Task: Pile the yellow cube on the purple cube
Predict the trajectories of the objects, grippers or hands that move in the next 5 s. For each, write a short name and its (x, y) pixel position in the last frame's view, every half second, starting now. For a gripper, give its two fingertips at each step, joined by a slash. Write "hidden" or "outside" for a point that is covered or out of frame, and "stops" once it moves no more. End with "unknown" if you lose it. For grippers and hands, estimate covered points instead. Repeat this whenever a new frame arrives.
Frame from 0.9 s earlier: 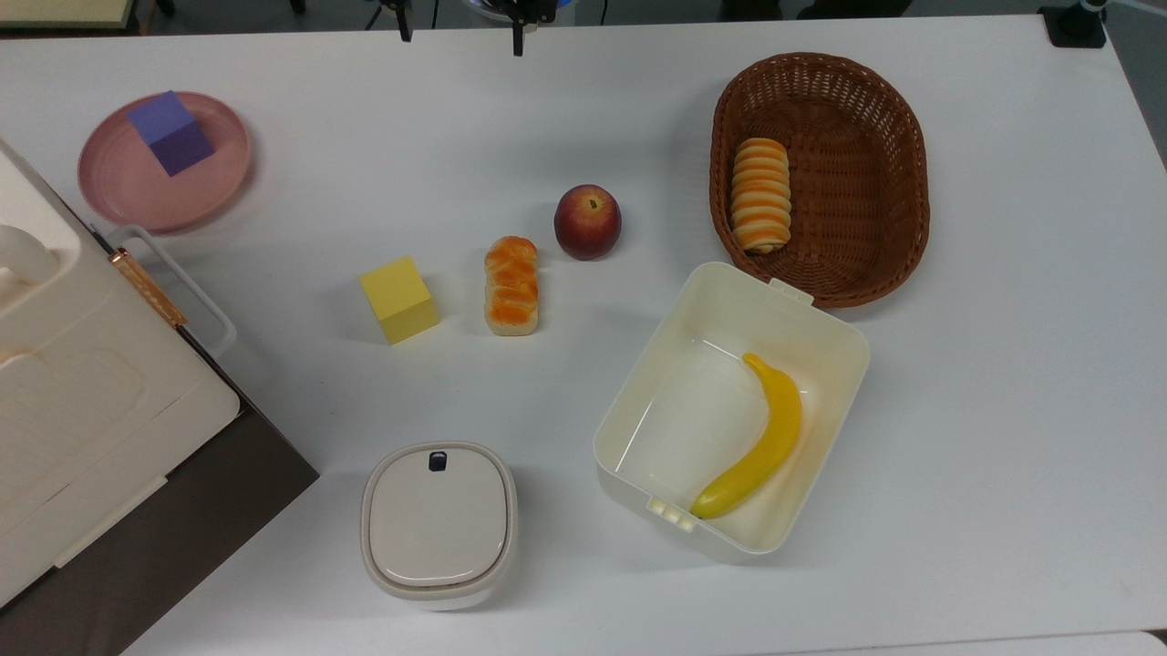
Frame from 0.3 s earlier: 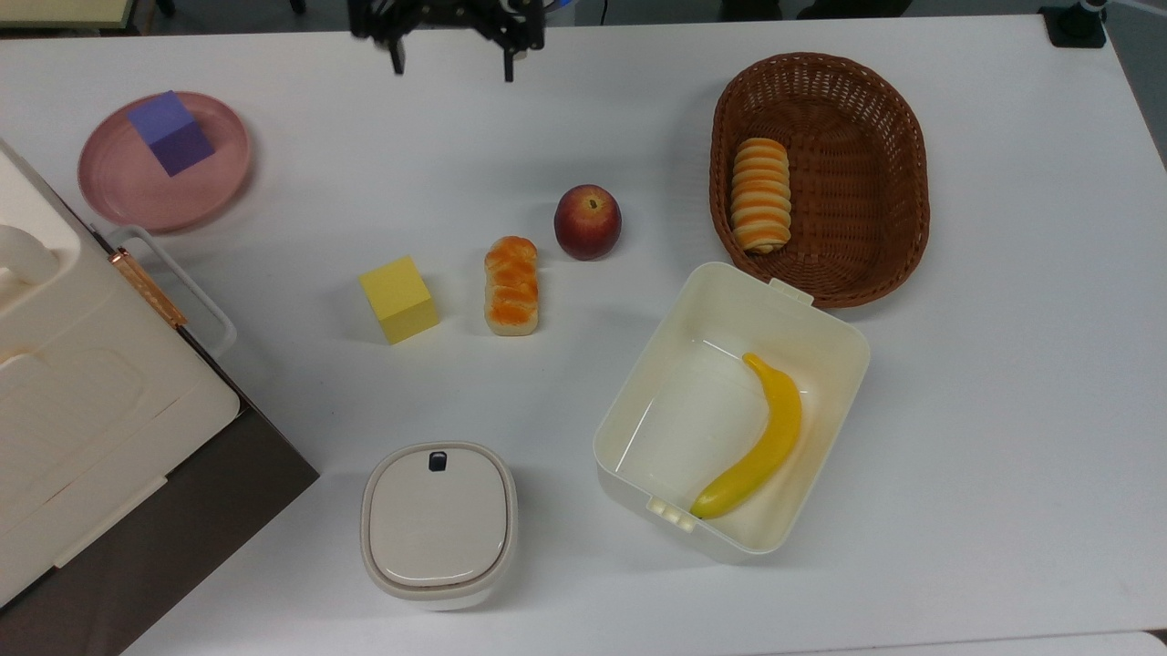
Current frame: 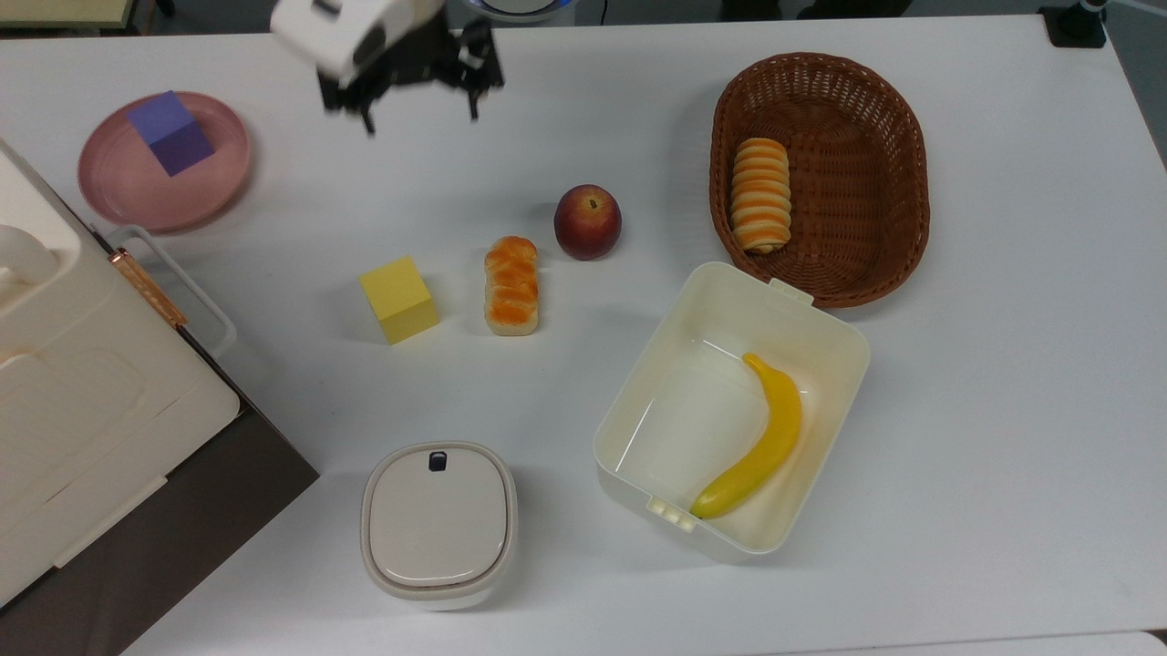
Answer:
yellow cube: (399, 299) (399, 299) (397, 302) (396, 304) (374, 296) (278, 229) (168, 138) (124, 93) (131, 86) (142, 89) (142, 89)
gripper: (376, 121)/(470, 108) (368, 279)/(448, 260) (339, 294)/(419, 273) (343, 307)/(421, 287) (368, 317)/(417, 316) (264, 249)/(317, 252) (135, 149)/(188, 145) (91, 99)/(139, 88) (108, 103)/(161, 89) (95, 100)/(172, 79) (77, 75)/(159, 52)

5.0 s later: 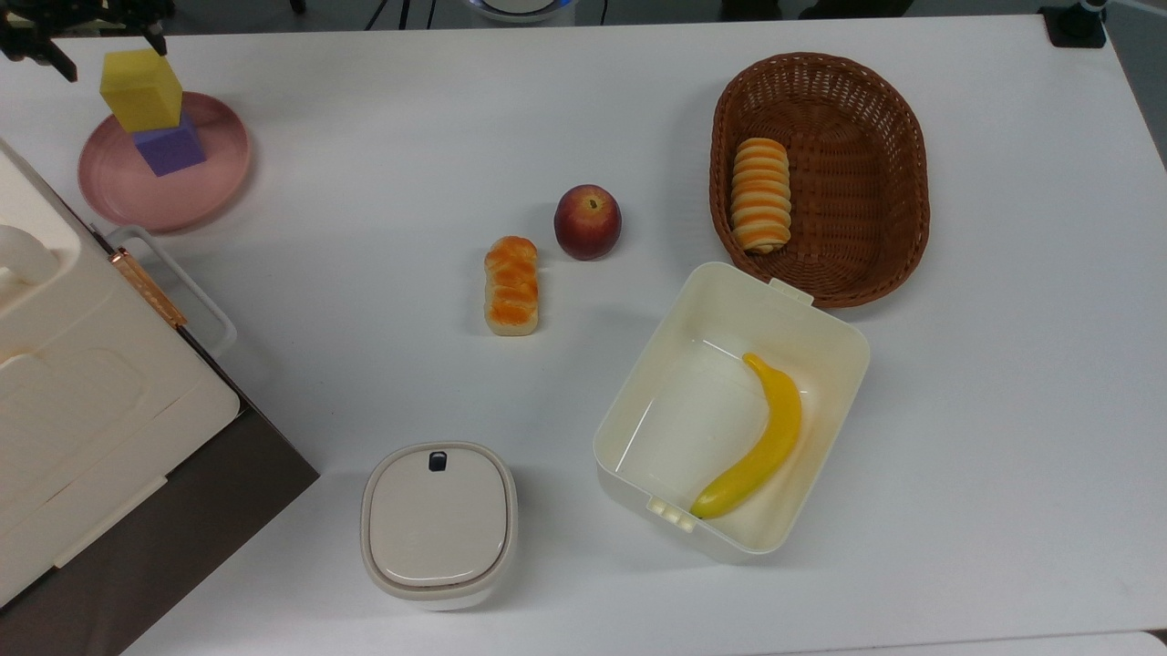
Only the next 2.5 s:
gripper: (79, 76)/(162, 53) (136, 109)/(221, 89) (227, 134)/(320, 126) (306, 101)/(406, 108) (369, 50)/(470, 61) (388, 39)/(489, 53)

